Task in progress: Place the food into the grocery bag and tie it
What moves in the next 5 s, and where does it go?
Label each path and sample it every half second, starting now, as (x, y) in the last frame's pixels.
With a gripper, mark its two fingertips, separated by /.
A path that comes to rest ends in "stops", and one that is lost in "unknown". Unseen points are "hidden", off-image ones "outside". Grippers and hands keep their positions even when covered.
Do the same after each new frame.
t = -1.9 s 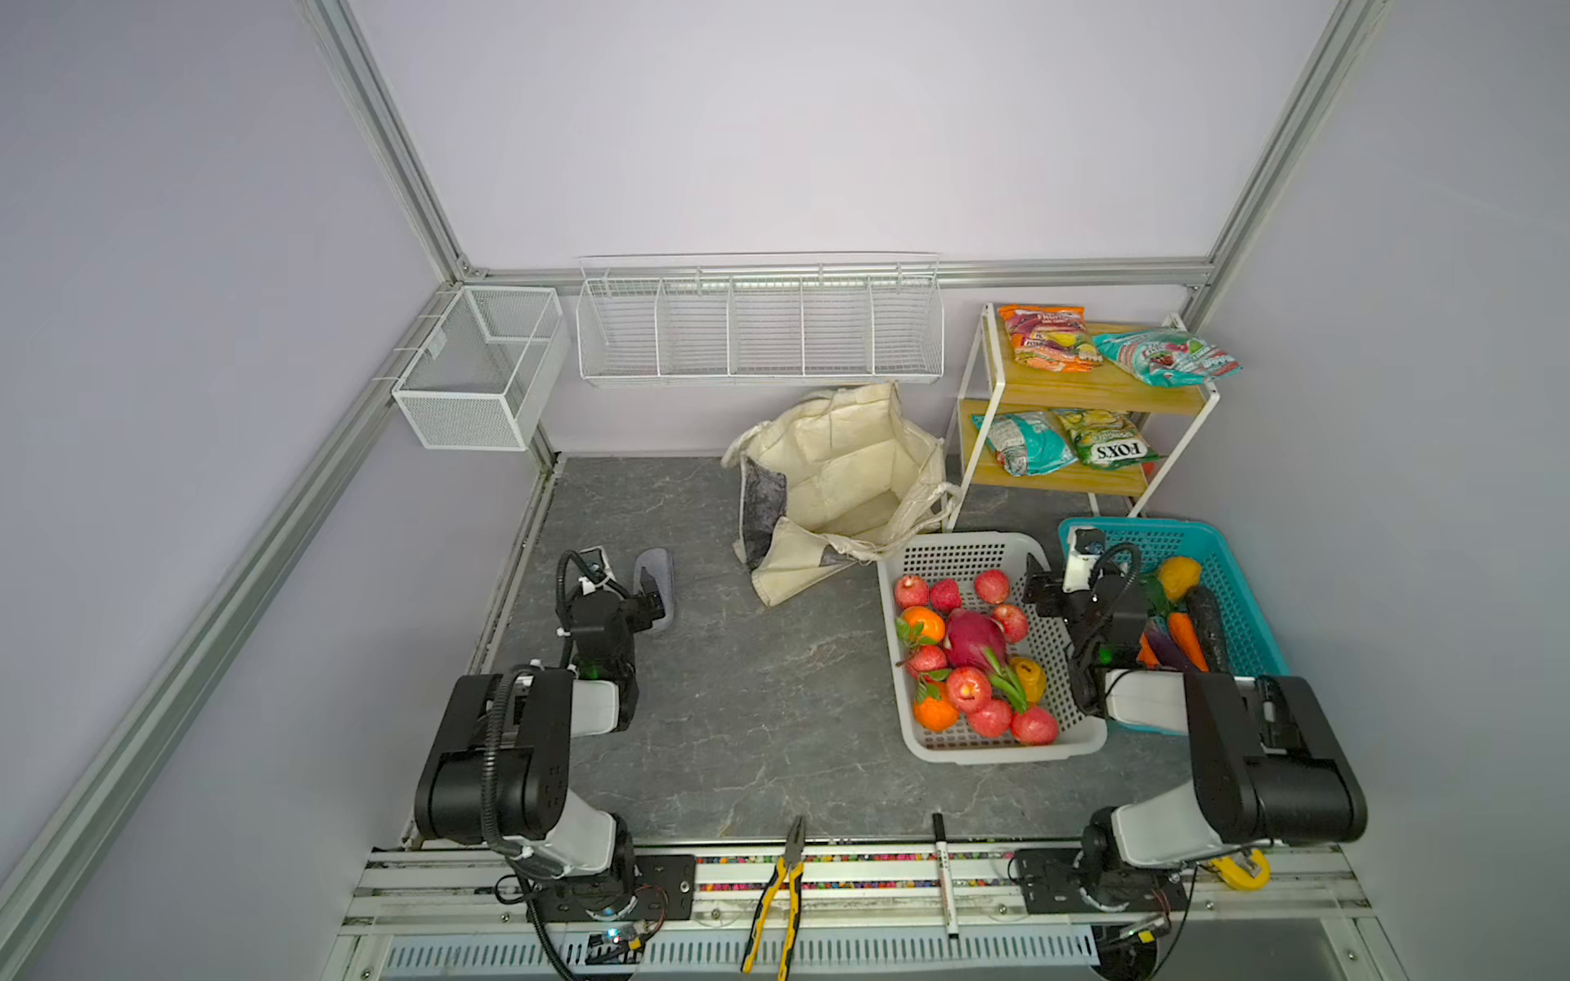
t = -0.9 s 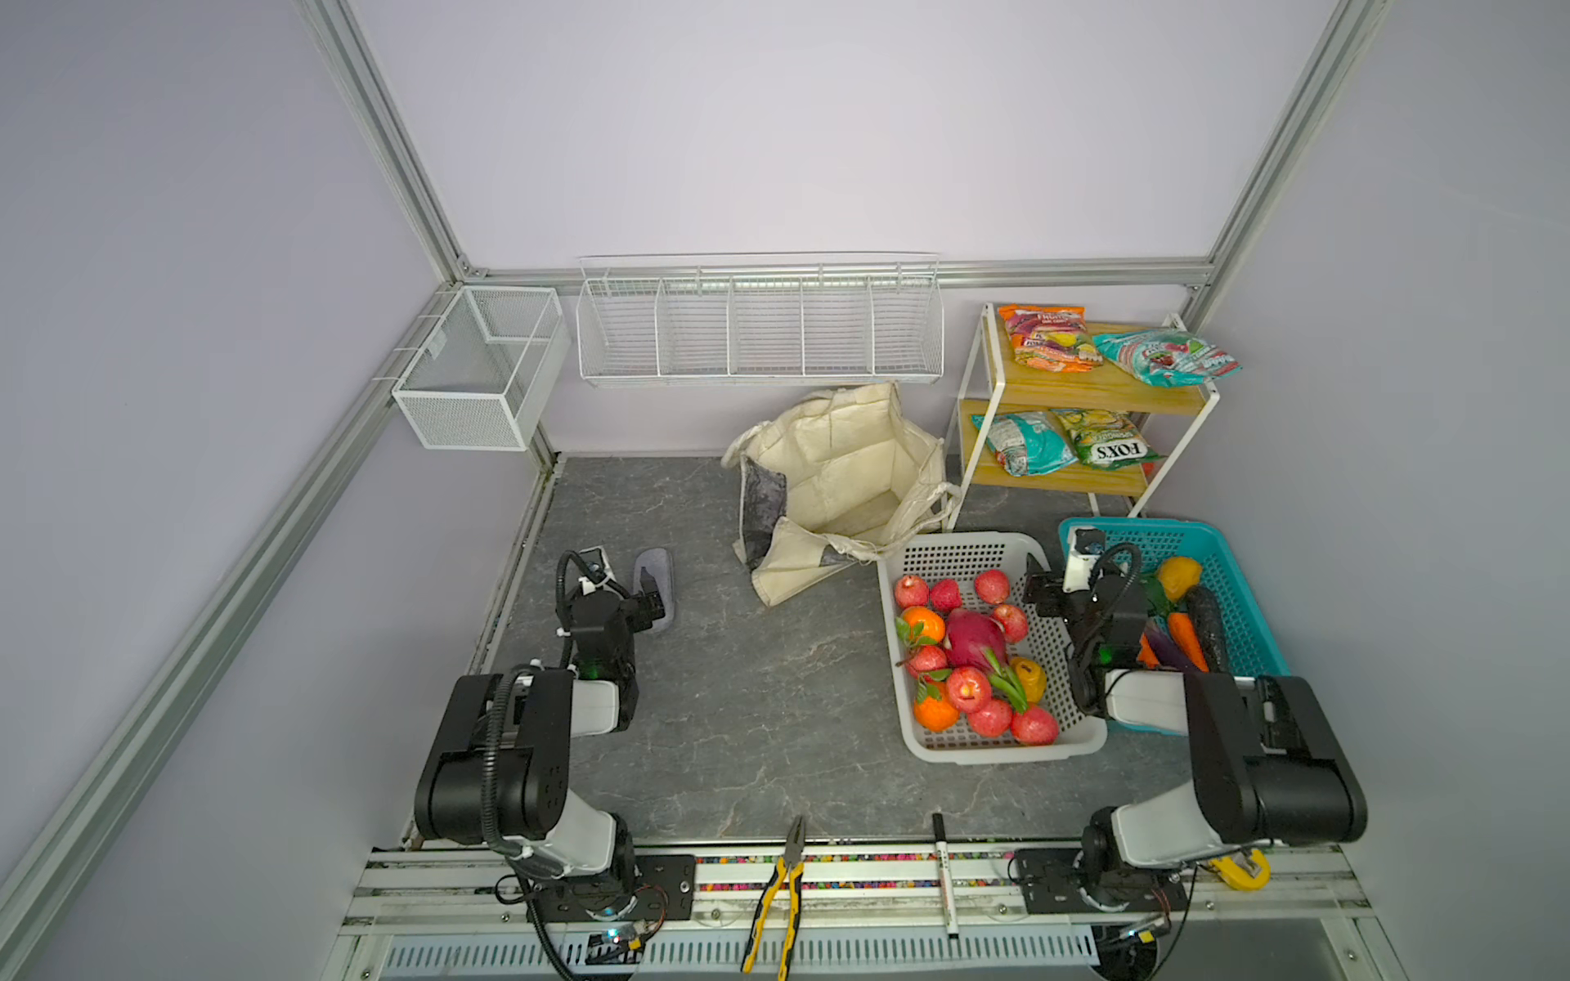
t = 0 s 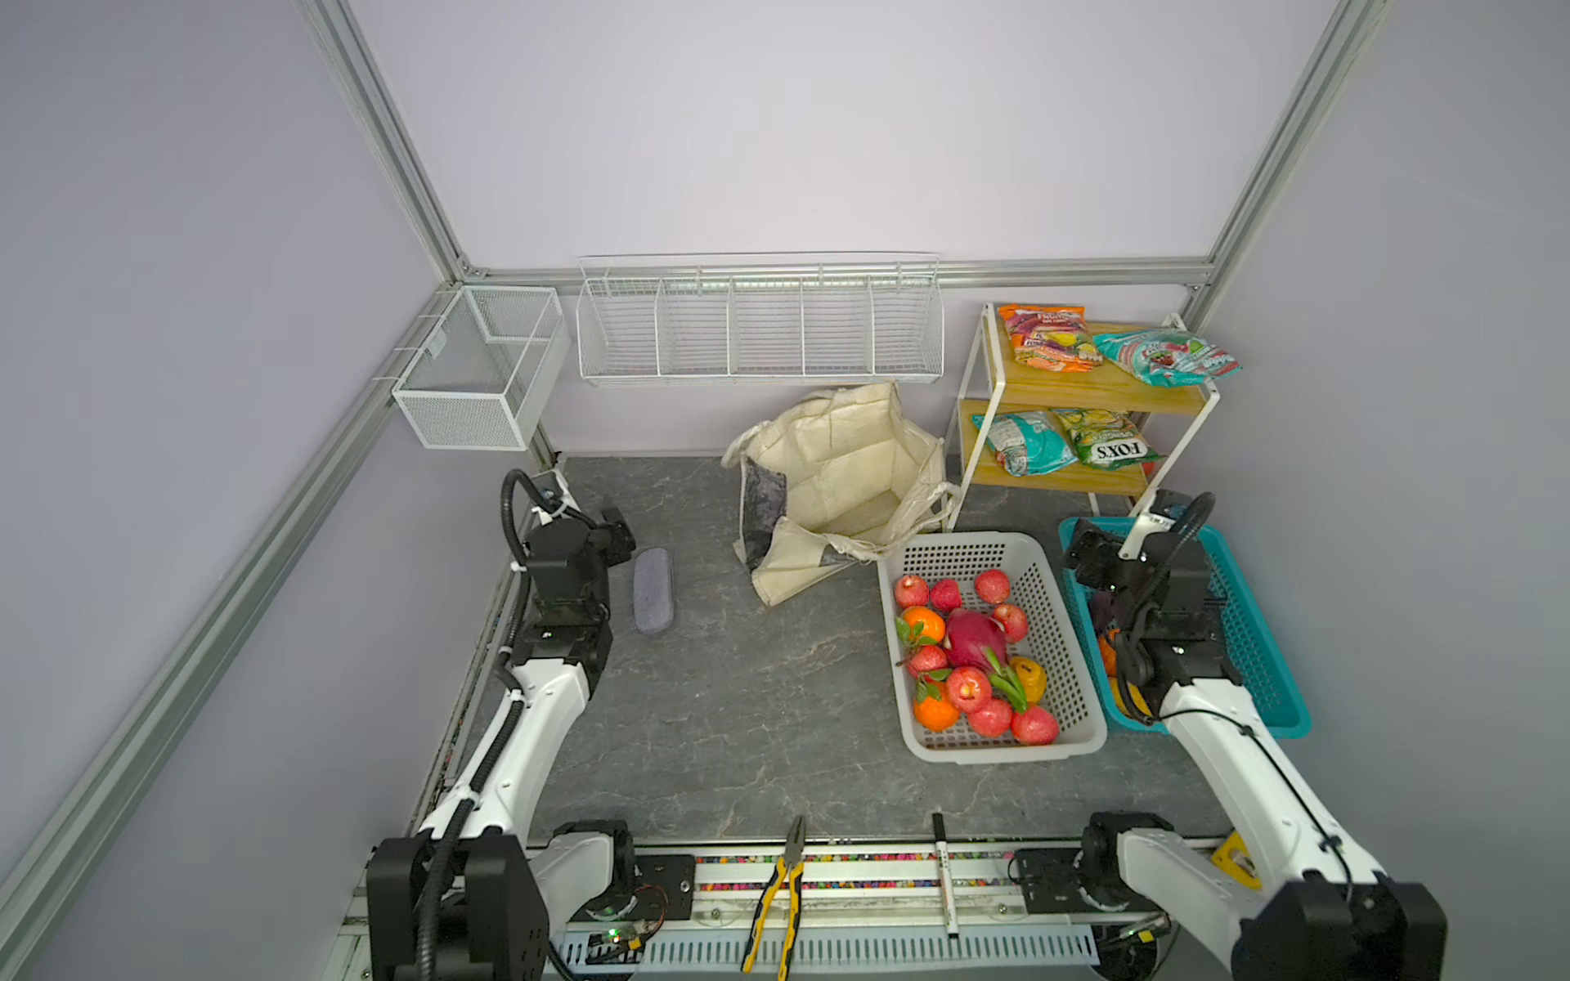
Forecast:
cream canvas tote bag: (836, 486) (836, 486) (836, 486) (836, 486) (834, 486) (813, 517) (795, 560) (792, 587) stops
robot's left gripper: (559, 516)/(609, 500) (626, 564)/(668, 543) (635, 536)/(681, 510) (599, 546)/(650, 520) (575, 562)/(627, 535) (573, 581)/(628, 549) (620, 570)/(687, 535) (649, 562)/(711, 530) (679, 581)/(730, 547) (729, 570)/(752, 549) (742, 558)/(744, 557)
robot's right gripper: (1078, 522)/(1137, 542) (1015, 545)/(1058, 592) (890, 511)/(919, 568) (810, 515)/(832, 570) (788, 534)/(793, 544) (767, 569)/(769, 571) (768, 603)/(772, 603) (810, 651)/(814, 651) (838, 636)/(842, 636) (835, 634)/(841, 633) (848, 586)/(898, 583)

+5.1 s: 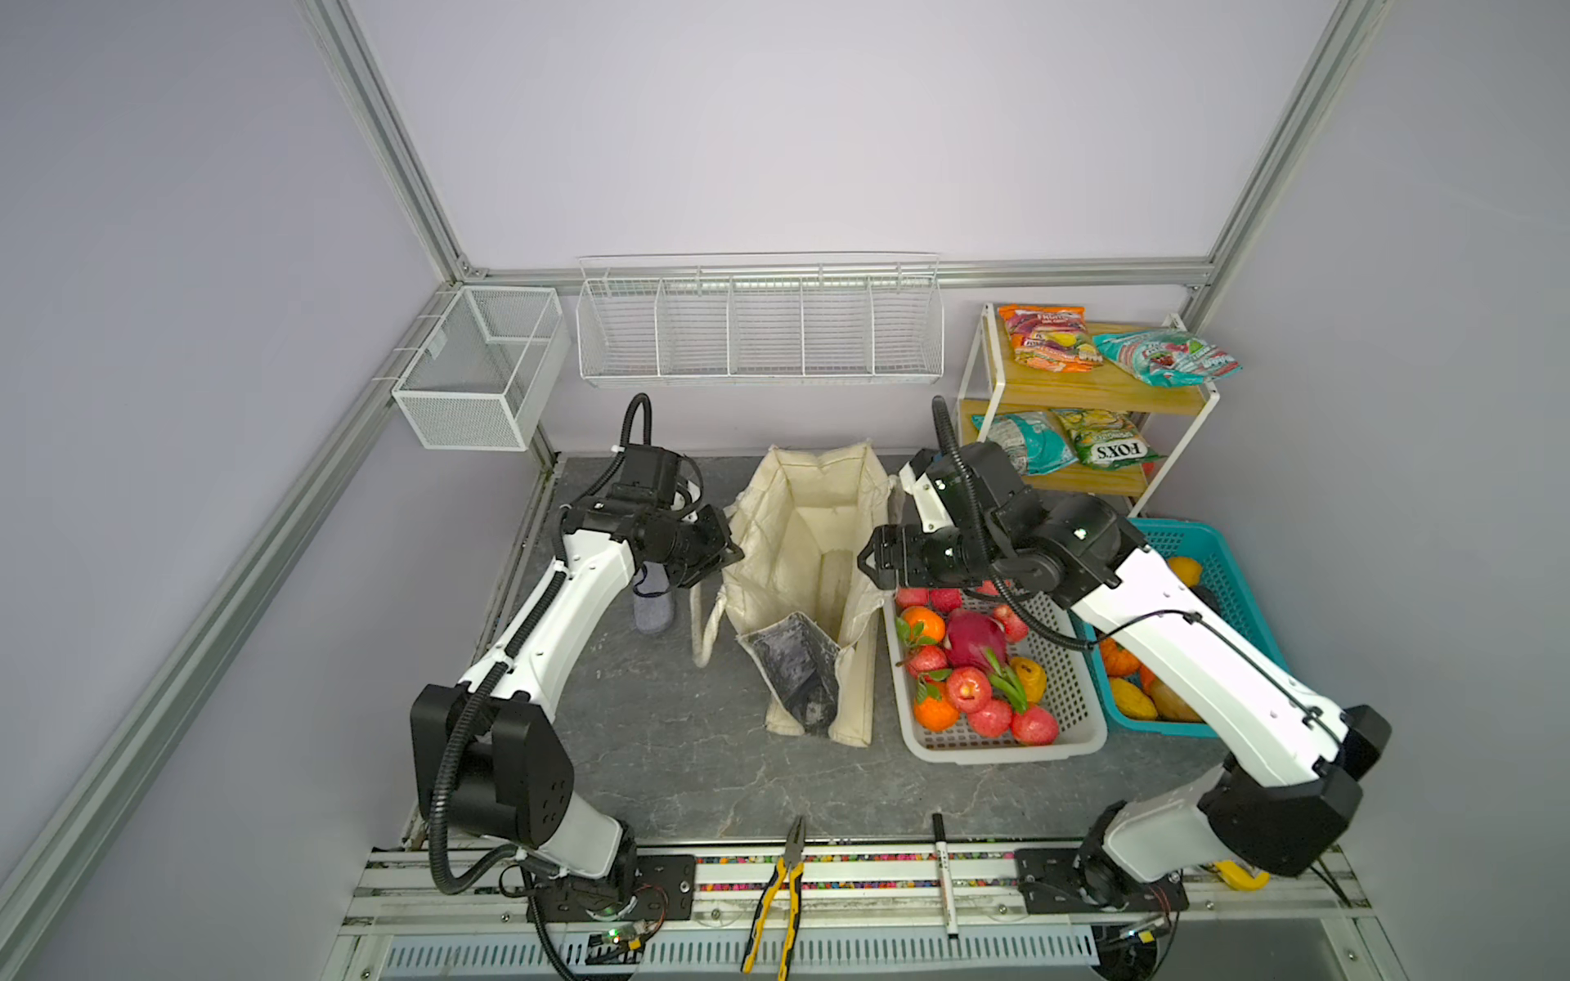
cream canvas tote bag: (805, 584) (800, 586) (775, 549) (782, 601) (773, 623) stops
robot's left gripper: (741, 556)/(742, 555) (735, 555)/(737, 554) (648, 537)/(651, 536) (673, 568)/(675, 567) (676, 600)/(693, 593) (679, 594)/(683, 592) stops
robot's right gripper: (859, 562)/(912, 561) (842, 560)/(877, 562) (889, 528)/(891, 528) (885, 570)/(889, 569) (878, 599)/(885, 598) (873, 592)/(883, 590) (898, 514)/(958, 512) (1009, 626)/(1068, 658) (992, 661)/(1037, 715) (978, 648)/(1008, 706) (961, 659)/(990, 714)

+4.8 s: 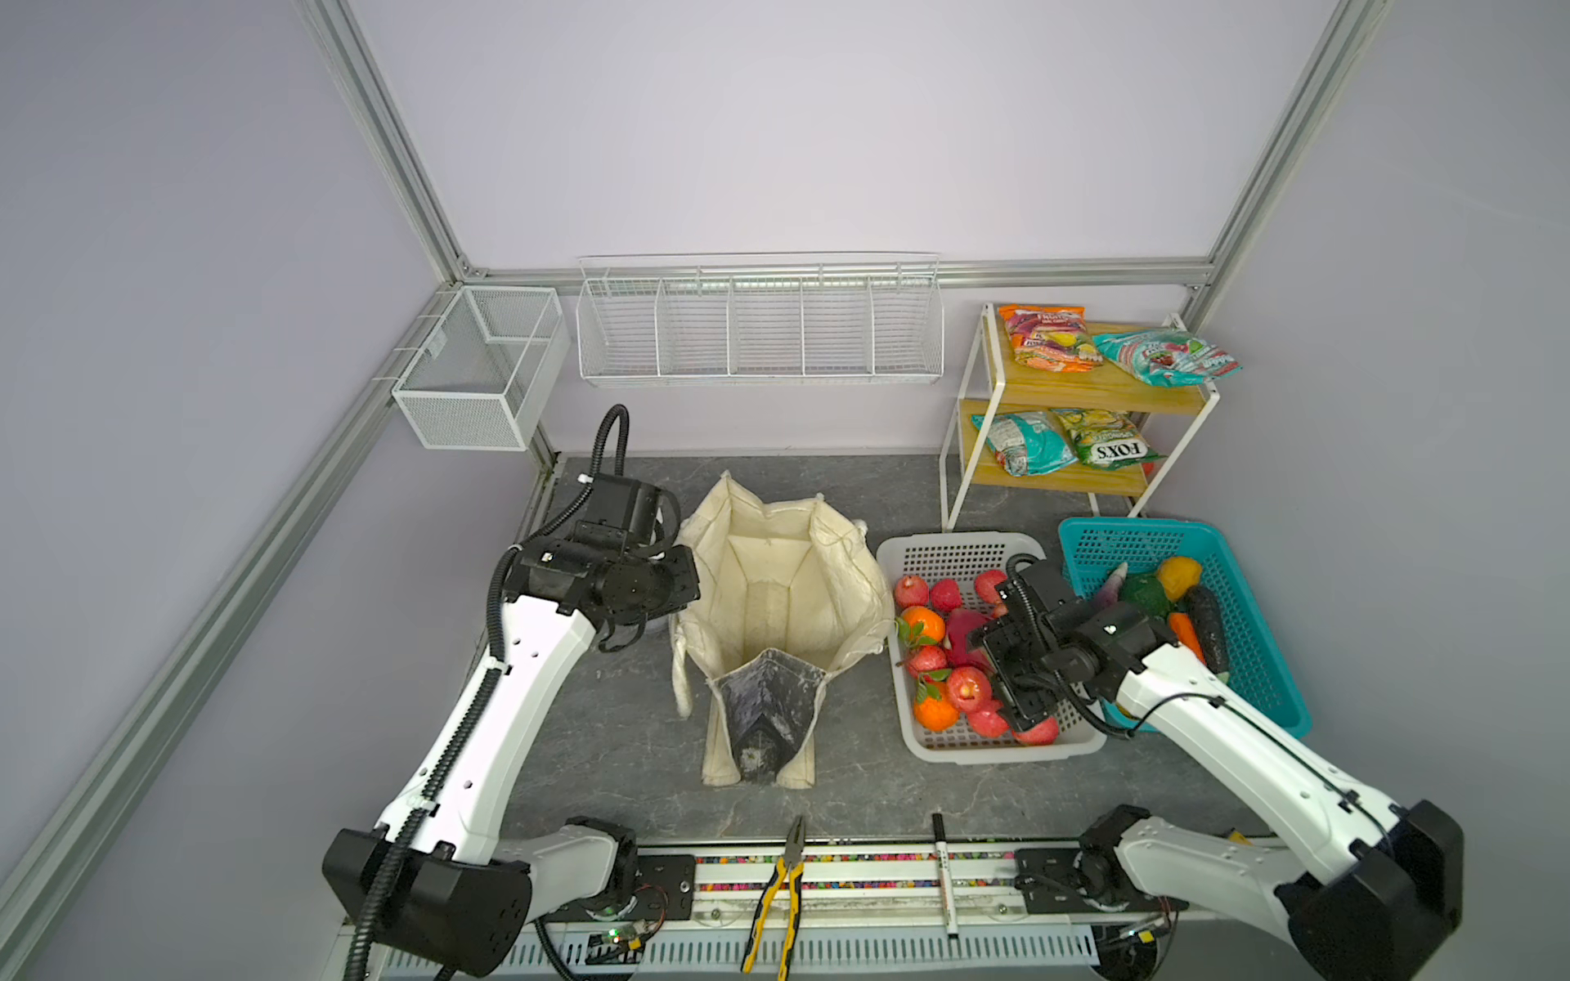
red apple: (969, 689) (971, 693) (973, 674) (931, 562) (802, 557) (756, 613) hidden hidden (768, 660) stops
robot's right gripper: (968, 652)/(998, 709) (959, 671)/(986, 720) (958, 676)/(979, 714) (959, 528)/(985, 565) (725, 550)/(764, 553) (735, 611)/(773, 604) (735, 645)/(771, 633) (736, 657)/(779, 642) (723, 614)/(779, 591) (802, 461)/(865, 455) (981, 535)/(1030, 575)

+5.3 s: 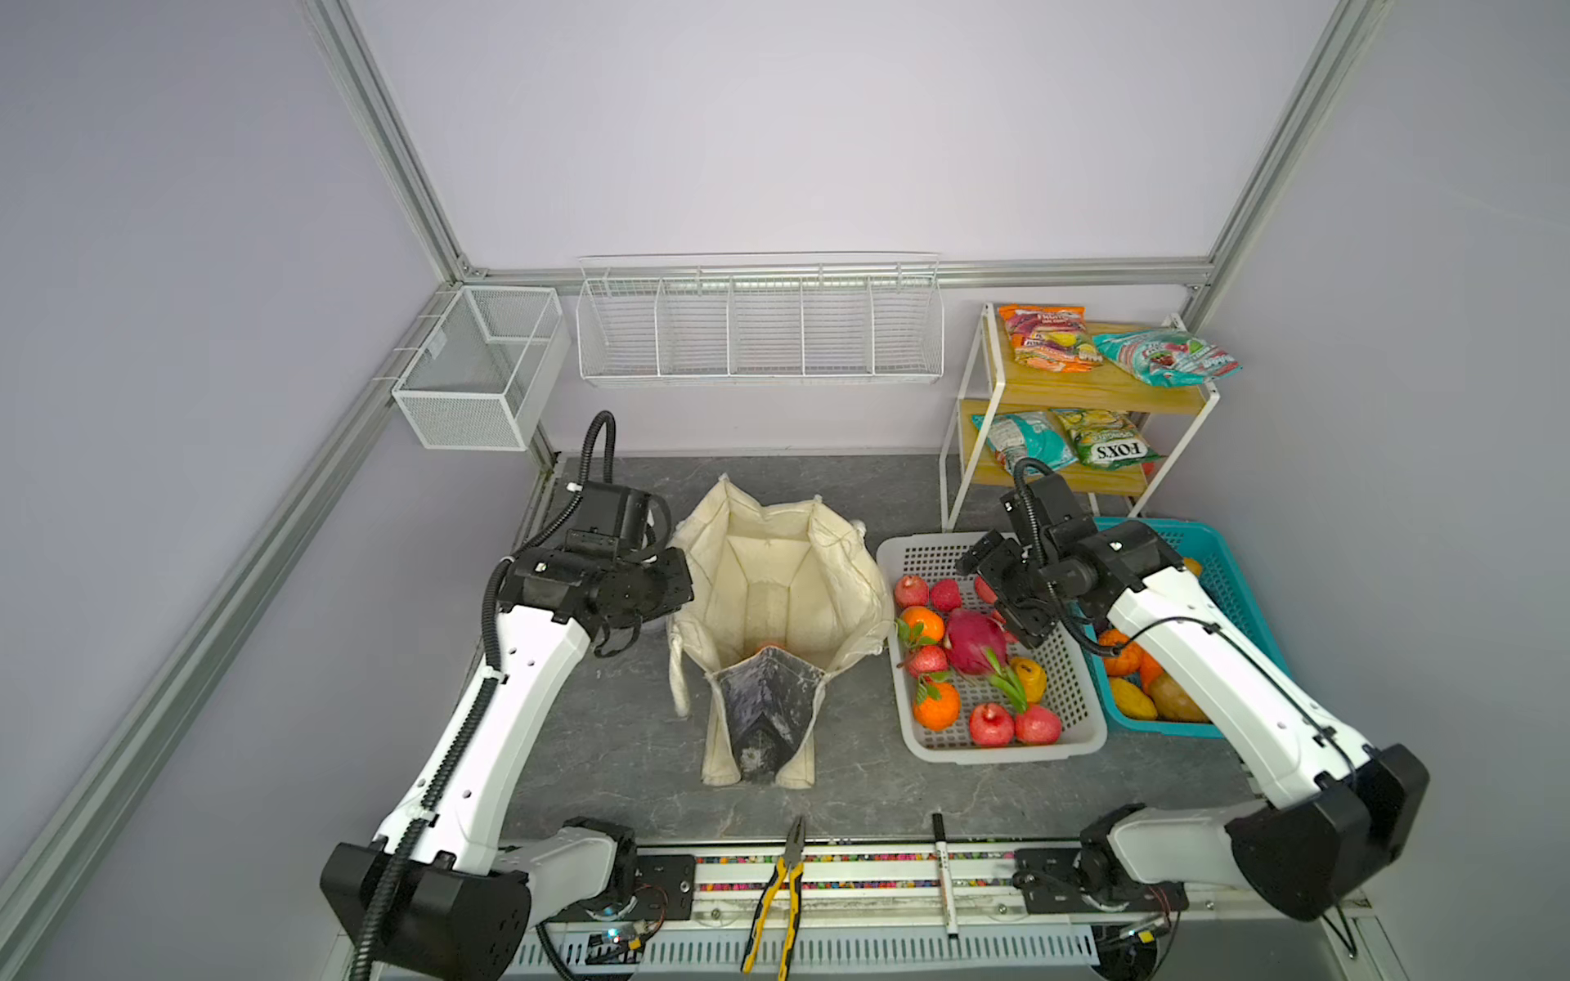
orange with green leaves: (920, 628) (920, 628) (920, 628) (920, 628) (919, 627) (918, 625) (919, 621) (926, 597) (936, 517) (837, 504) (763, 567)
robot's right gripper: (960, 571)/(1004, 623) (930, 585)/(965, 641) (915, 594)/(949, 649) (909, 603)/(940, 651) (907, 604)/(932, 643) (904, 606)/(931, 648) (908, 612)/(926, 641) (923, 578)/(943, 608) (936, 485)/(962, 512) (811, 486)/(844, 495) (739, 558)/(773, 559)

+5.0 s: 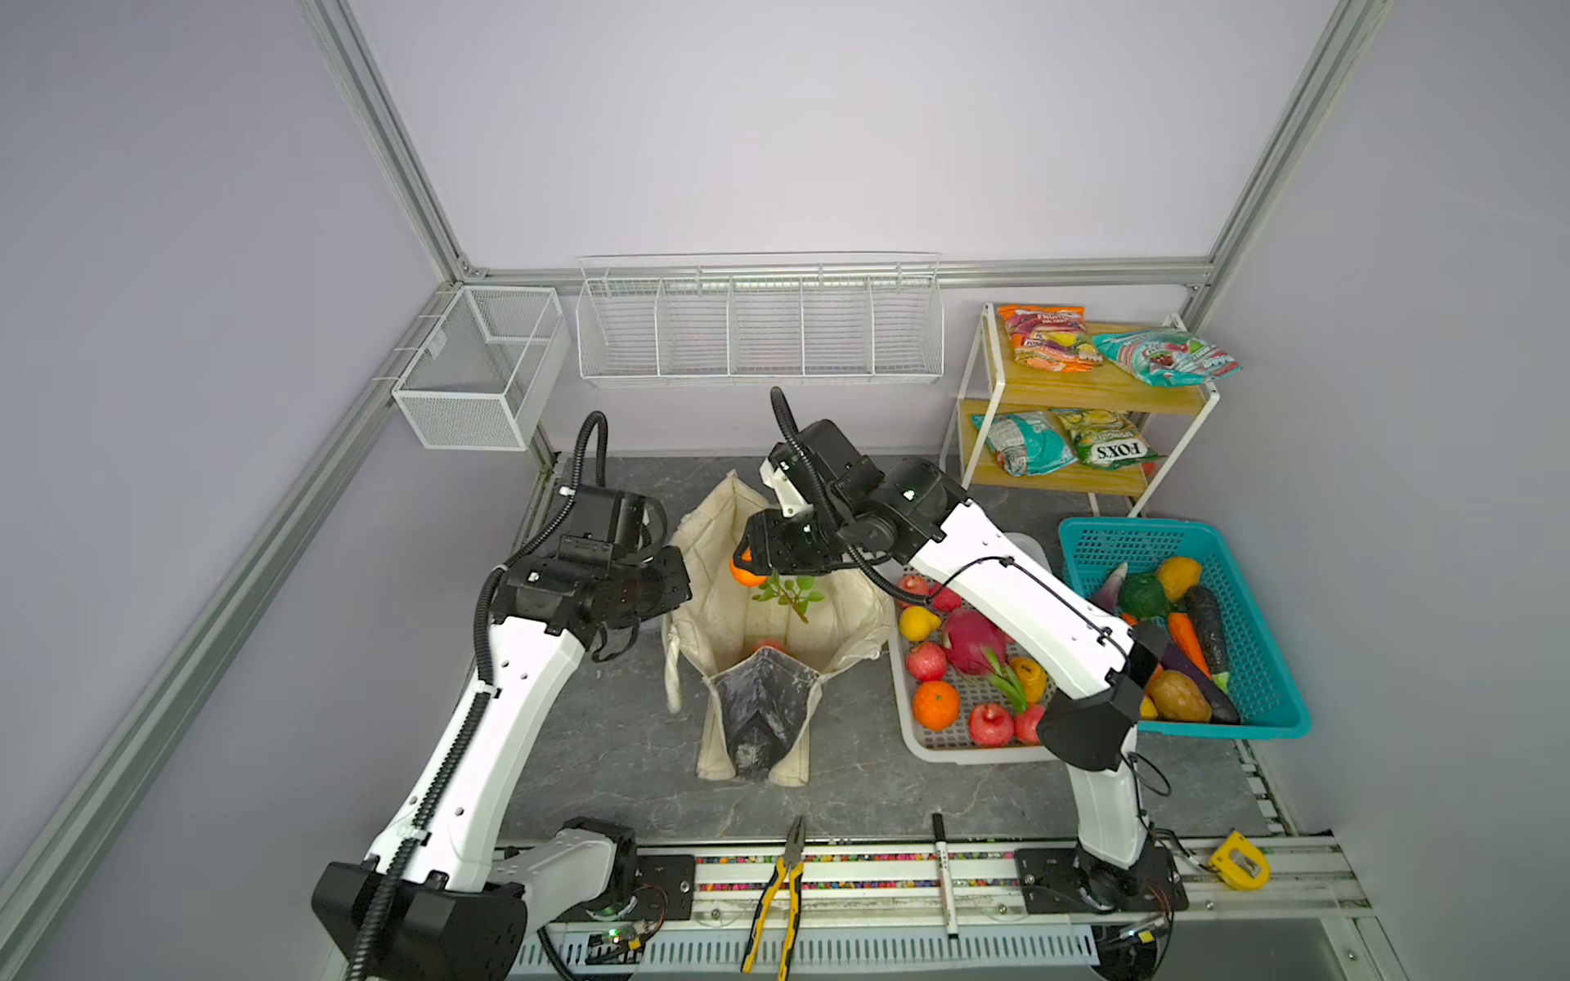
orange with green leaves: (758, 571) (746, 589) (749, 612) (753, 633) stops
robot's right gripper: (738, 559)/(772, 560) (724, 579)/(757, 578) (729, 603)/(761, 601) (737, 624)/(771, 621) (731, 621)/(788, 613) (735, 512)/(793, 504) (870, 480)/(938, 479) (1022, 585)/(1092, 624) (1041, 629)/(1086, 689) (1030, 637)/(1062, 688) (1018, 645)/(1046, 691)

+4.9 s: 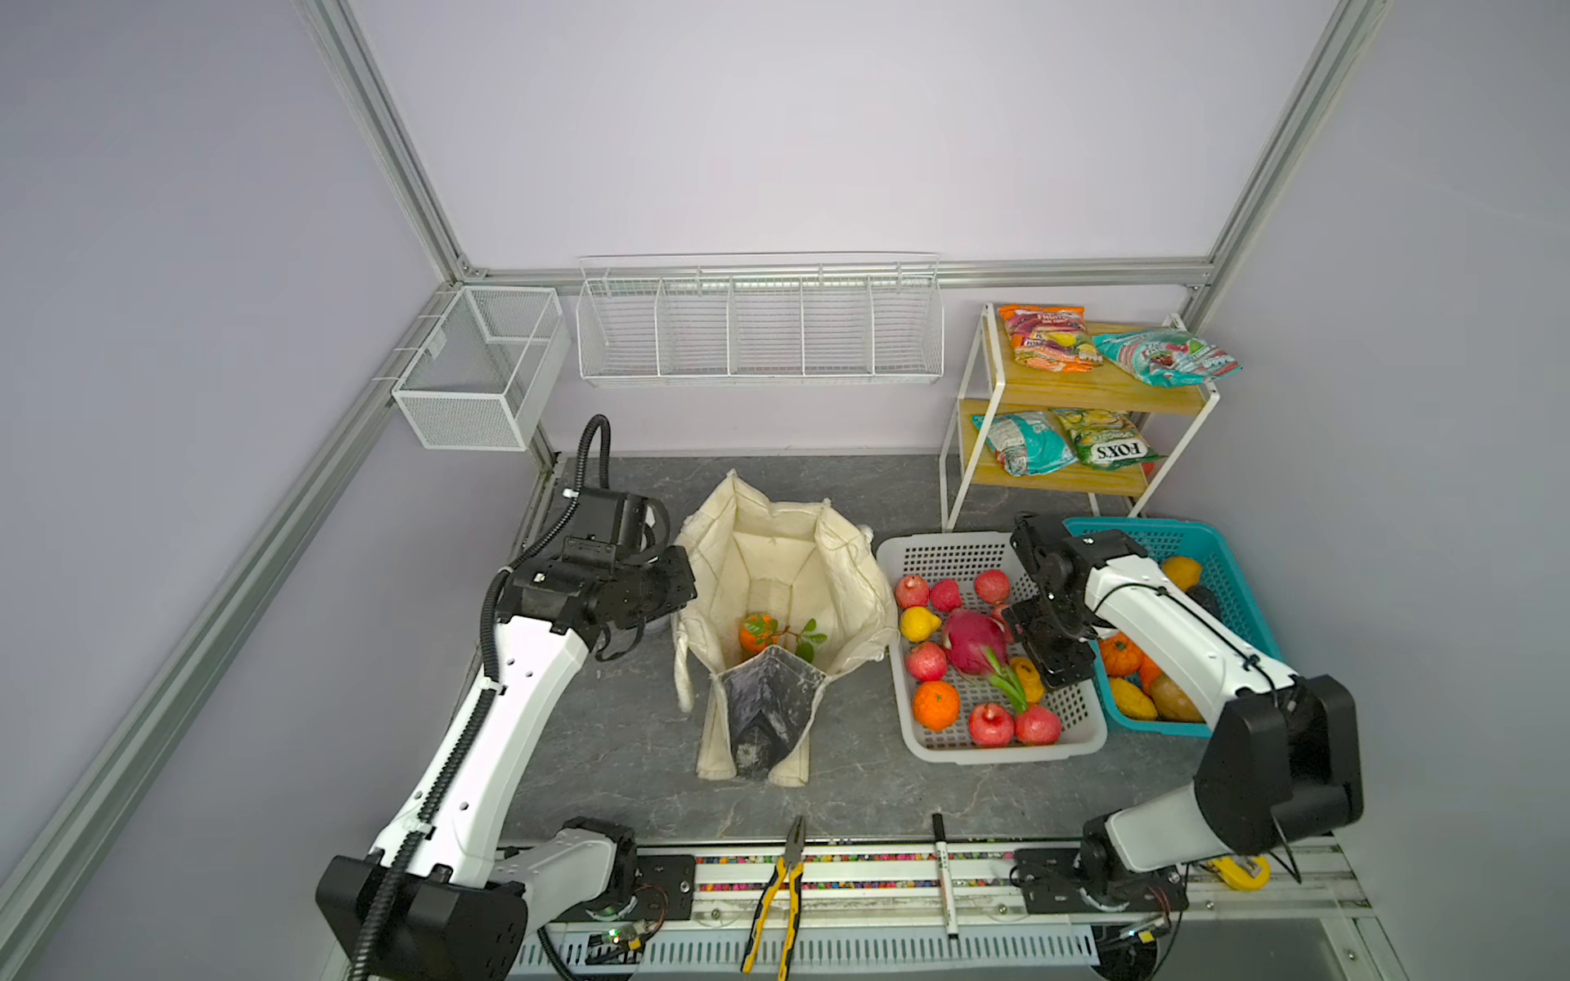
yellow mango: (1025, 679) (1025, 679) (1025, 679) (1025, 679) (1033, 662) (1045, 630) (964, 555) (831, 535) (762, 565) (759, 604) (758, 628)
robot's right gripper: (1021, 643)/(1049, 690) (1016, 654)/(1042, 695) (1017, 662)/(1034, 690) (1018, 662)/(1034, 689) (1034, 638)/(1049, 666) (1048, 610)/(1064, 637) (1002, 545)/(1020, 571) (808, 510)/(832, 527) (738, 570)/(765, 579) (742, 611)/(770, 613) (758, 606)/(786, 605)

